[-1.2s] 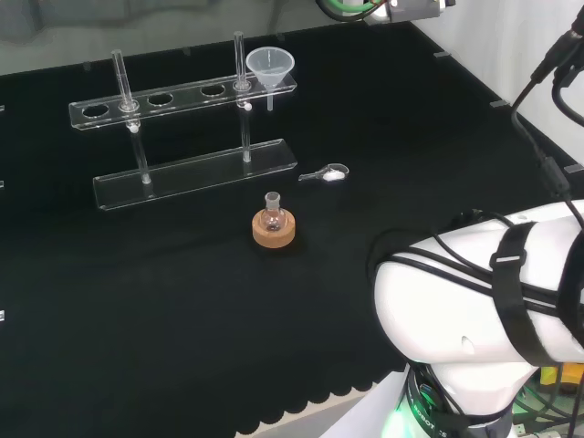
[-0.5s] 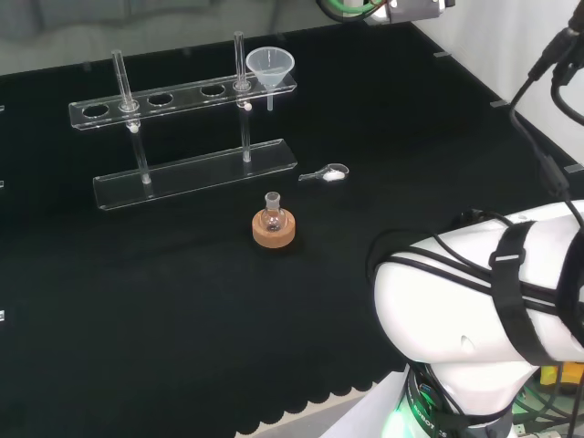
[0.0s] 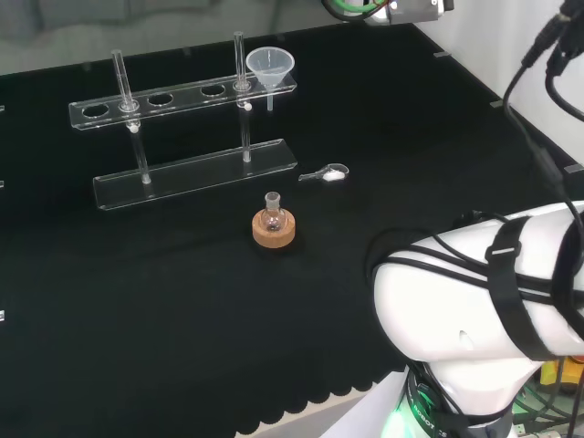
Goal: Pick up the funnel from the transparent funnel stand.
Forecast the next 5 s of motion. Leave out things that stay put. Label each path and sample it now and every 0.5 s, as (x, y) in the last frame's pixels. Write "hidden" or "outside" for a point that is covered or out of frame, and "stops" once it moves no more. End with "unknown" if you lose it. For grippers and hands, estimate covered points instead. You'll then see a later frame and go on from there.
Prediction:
robot's hand: outside outside outside outside (266, 18) (263, 39) (265, 46) (262, 51) (265, 55) (266, 58) (265, 64)

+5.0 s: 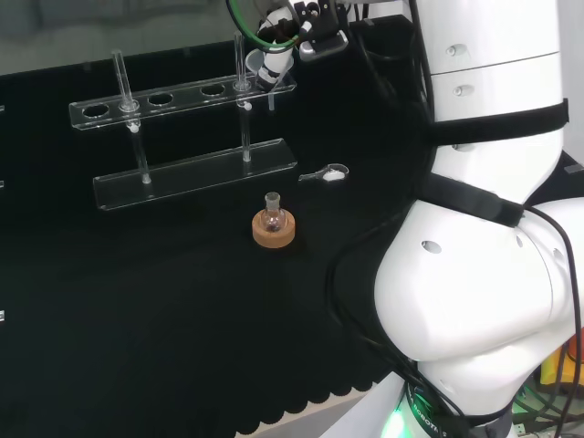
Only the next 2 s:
translucent plastic funnel: (270, 70) (269, 71) (269, 64) (269, 55) (271, 34)
robot's hand: (265, 64) (267, 65) (268, 71) (268, 55) (273, 32)

